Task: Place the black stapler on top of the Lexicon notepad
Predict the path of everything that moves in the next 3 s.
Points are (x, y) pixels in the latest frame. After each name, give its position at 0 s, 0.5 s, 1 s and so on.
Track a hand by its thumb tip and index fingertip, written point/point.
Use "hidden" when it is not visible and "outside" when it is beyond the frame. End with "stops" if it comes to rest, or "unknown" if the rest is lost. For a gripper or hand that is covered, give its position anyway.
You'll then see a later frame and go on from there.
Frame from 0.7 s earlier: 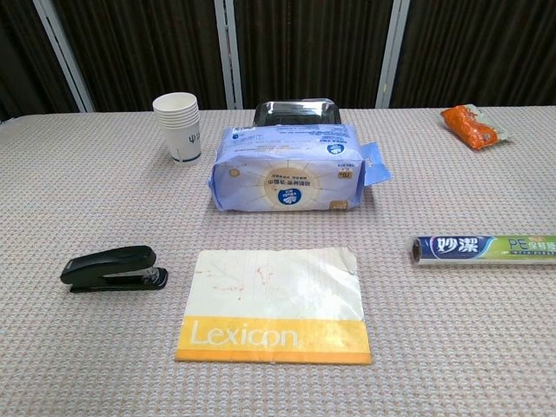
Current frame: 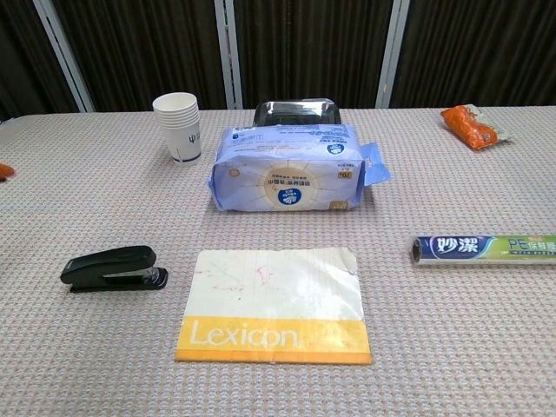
black stapler: (114, 268) (114, 268) (116, 264) (156, 252) (224, 257) (280, 277) (280, 277)
robot hand: (0, 248)/(14, 172) (82, 281)/(113, 227) (119, 278)/(132, 244) (163, 264)/(167, 233) (231, 269)/(243, 234) (282, 288)/(310, 238) (238, 282)/(294, 178)

